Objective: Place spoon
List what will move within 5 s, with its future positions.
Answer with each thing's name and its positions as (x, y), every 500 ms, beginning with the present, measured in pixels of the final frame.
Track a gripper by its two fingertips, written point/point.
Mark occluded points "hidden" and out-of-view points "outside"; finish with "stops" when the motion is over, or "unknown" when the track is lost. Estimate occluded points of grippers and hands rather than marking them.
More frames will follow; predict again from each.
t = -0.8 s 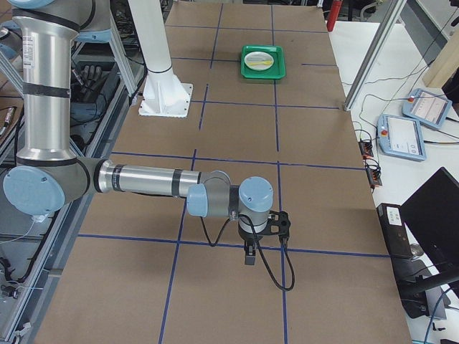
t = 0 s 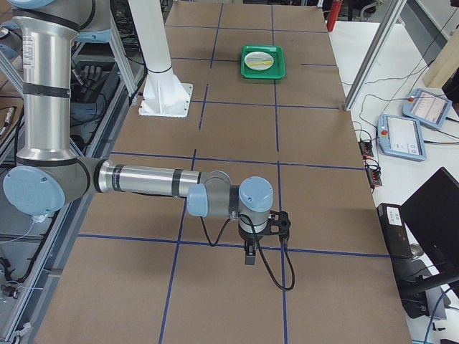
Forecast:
right gripper: outside outside (265, 37)/(265, 35) (263, 44)/(263, 42) (261, 52)/(261, 50) (259, 61)/(259, 58) (258, 64)/(258, 61) stops

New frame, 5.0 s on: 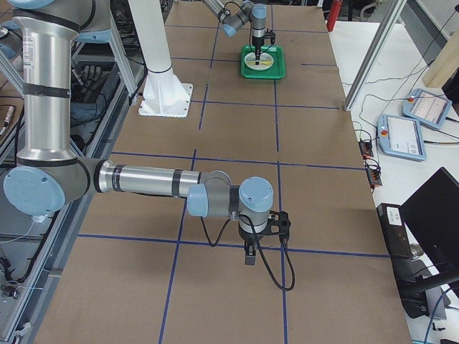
yellow plastic spoon: (262, 62) (263, 61) (265, 60) (265, 63) (265, 69) (264, 71) stops

